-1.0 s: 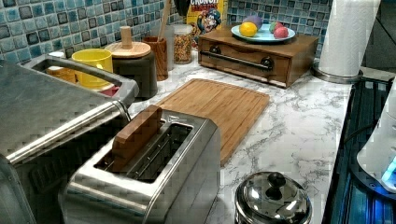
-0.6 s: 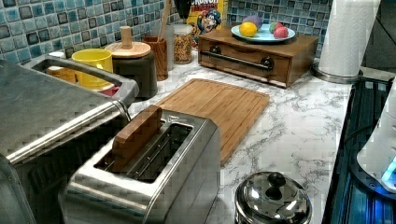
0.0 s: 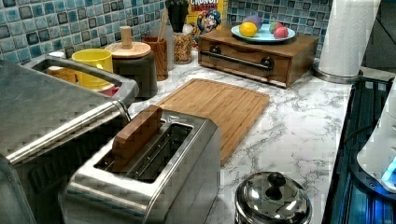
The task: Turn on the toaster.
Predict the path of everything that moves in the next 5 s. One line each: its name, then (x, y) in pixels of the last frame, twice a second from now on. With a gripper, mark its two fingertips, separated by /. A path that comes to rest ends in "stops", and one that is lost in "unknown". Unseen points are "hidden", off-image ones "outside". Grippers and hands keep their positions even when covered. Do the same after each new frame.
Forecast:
brown toy bread slice: (139, 142) (139, 142) (139, 142) (139, 142) (139, 142) (139, 143) (139, 144) (138, 147) (138, 152) (137, 159) (136, 166)
black robot gripper: (178, 32)/(177, 30) (175, 59)/(175, 56) (185, 73)/(186, 70) (192, 85)/(193, 82) (186, 93)/(187, 90) (189, 101)/(190, 98) (190, 114)/(191, 111) (188, 121)/(190, 118) (186, 126)/(187, 123) (184, 134)/(185, 131) (182, 142)/(183, 139)

